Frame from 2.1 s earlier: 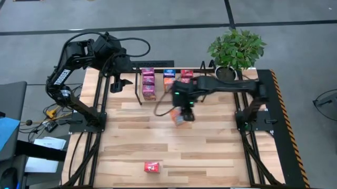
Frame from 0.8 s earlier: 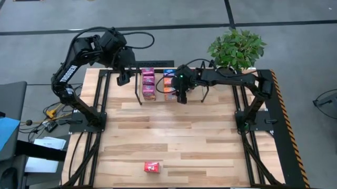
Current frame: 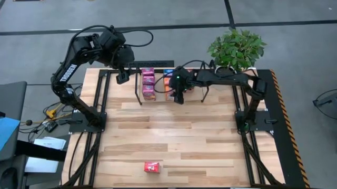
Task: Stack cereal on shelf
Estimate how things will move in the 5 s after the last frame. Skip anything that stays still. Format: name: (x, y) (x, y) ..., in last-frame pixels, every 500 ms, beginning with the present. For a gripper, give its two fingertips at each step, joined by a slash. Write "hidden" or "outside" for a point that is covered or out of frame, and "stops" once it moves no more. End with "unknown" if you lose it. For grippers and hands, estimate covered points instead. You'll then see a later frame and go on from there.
robot's left gripper: (132, 61)/(134, 72) (132, 61)/(134, 73) (132, 61)/(134, 73) (132, 61)/(134, 73) (132, 61)/(134, 73) (132, 61)/(134, 73) (132, 61)/(133, 73) (131, 61)/(133, 72) (144, 67)/(144, 70) (165, 93)/(165, 93) (161, 92)/(161, 92)
robot's right gripper: (170, 96)/(171, 89) (168, 94)/(169, 87) (169, 91)/(169, 84) (169, 93)/(169, 86) (170, 93)/(170, 85) (171, 90)/(172, 82) (178, 91)/(179, 85) (164, 95)/(164, 93) (188, 79)/(188, 78) (207, 78)/(208, 77) (207, 80)/(207, 79)

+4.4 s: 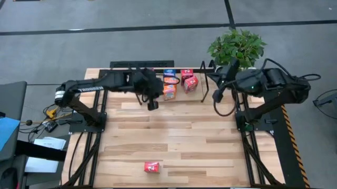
robot's left gripper: (163, 92)/(163, 92) (163, 95)/(163, 95) (161, 92)/(161, 92) (161, 90)/(161, 90) (163, 89)/(163, 89) (162, 86)/(162, 86) (163, 88)/(163, 88) (165, 87)/(165, 87) (164, 84)/(164, 84) (163, 78)/(163, 78) (157, 73)/(157, 73)
robot's right gripper: (206, 76)/(207, 75) (207, 80)/(207, 80) (207, 81)/(207, 80) (207, 84)/(208, 83) (207, 85)/(208, 84) (208, 85)/(209, 85) (208, 86)/(209, 85) (208, 87)/(209, 85) (204, 90)/(204, 90) (186, 96)/(186, 96) (179, 95)/(179, 95)

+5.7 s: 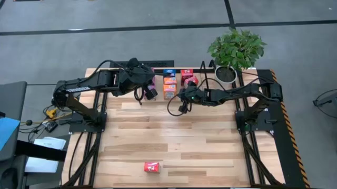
robot's left gripper: (155, 73)/(155, 73) (154, 74)/(154, 74) (154, 74)/(154, 74) (154, 74)/(154, 74) (153, 75)/(153, 75) (151, 75)/(151, 75) (150, 75)/(150, 75) (147, 76)/(147, 76) stops
robot's right gripper: (176, 95)/(177, 95) (179, 87)/(179, 86) (177, 84)/(177, 83) (178, 82)/(179, 81) (182, 90)/(182, 89) (191, 90)/(191, 89) (179, 76)/(179, 75) (178, 75)/(178, 75) (179, 74)/(179, 73) (182, 73)/(182, 72) (185, 78)/(185, 78)

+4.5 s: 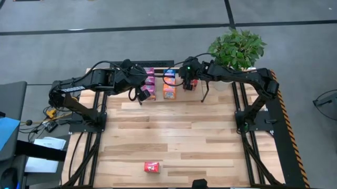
red cereal box: (152, 167) (152, 167) (152, 167) (152, 167) (152, 167) (152, 167) (152, 167) (152, 167) (156, 167) (165, 174) (169, 177)
robot's left gripper: (147, 76)/(147, 76) (146, 76)/(146, 76) (146, 77)/(146, 77) (146, 77)/(146, 77) (146, 77)/(146, 77) (144, 115)/(144, 120) (139, 142)/(138, 153) (141, 154)/(141, 164) (148, 159)/(148, 169) (159, 158)/(162, 166) (162, 163)/(164, 172)
robot's right gripper: (182, 73)/(182, 72) (185, 78)/(185, 78) (185, 89)/(185, 89) (184, 84)/(184, 84) (183, 81)/(183, 80) (190, 98)/(190, 95) (194, 122)/(193, 114) (176, 149)/(174, 140) (169, 164)/(167, 155) (174, 168)/(170, 160) (178, 180)/(178, 172)

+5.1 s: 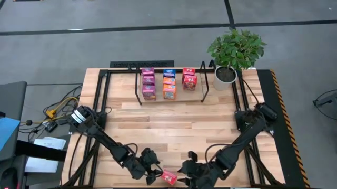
red cereal box: (169, 177) (170, 176) (170, 176) (170, 176) (170, 177) (172, 173) (175, 164) (176, 158) stops
robot's left gripper: (161, 164)/(163, 173) (158, 168)/(160, 178) (155, 174)/(155, 184) (159, 180)/(159, 182) (163, 186)/(163, 186) (172, 183)/(172, 183) (175, 169)/(175, 169) (177, 162)/(177, 162) stops
robot's right gripper: (177, 180)/(178, 172) (175, 185)/(176, 177) outside/(181, 180) (179, 188)/(181, 179) (178, 187)/(181, 178) (177, 183)/(180, 174) (182, 178)/(185, 169) (186, 166)/(190, 156) (177, 161)/(183, 145) (177, 158)/(182, 143) (175, 159)/(180, 145)

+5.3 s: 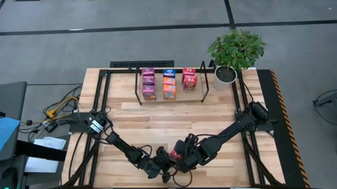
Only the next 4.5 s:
red cereal box: (176, 156) (176, 156) hidden hidden hidden hidden hidden (189, 90) stops
robot's left gripper: (176, 162)/(176, 162) (176, 162)/(176, 162) (172, 169)/(172, 169) (161, 159)/(161, 159) (156, 148)/(156, 148) (155, 139)/(155, 139) (158, 131)/(158, 131) (156, 131)/(156, 131) (156, 131)/(156, 131) (156, 128)/(157, 130)
robot's right gripper: (175, 159)/(181, 146) (177, 159)/(181, 148) (178, 158)/(181, 149) (179, 153)/(181, 145) (190, 120)/(190, 112) (195, 97)/(196, 90) (192, 94)/(191, 87) (189, 91)/(189, 85) stops

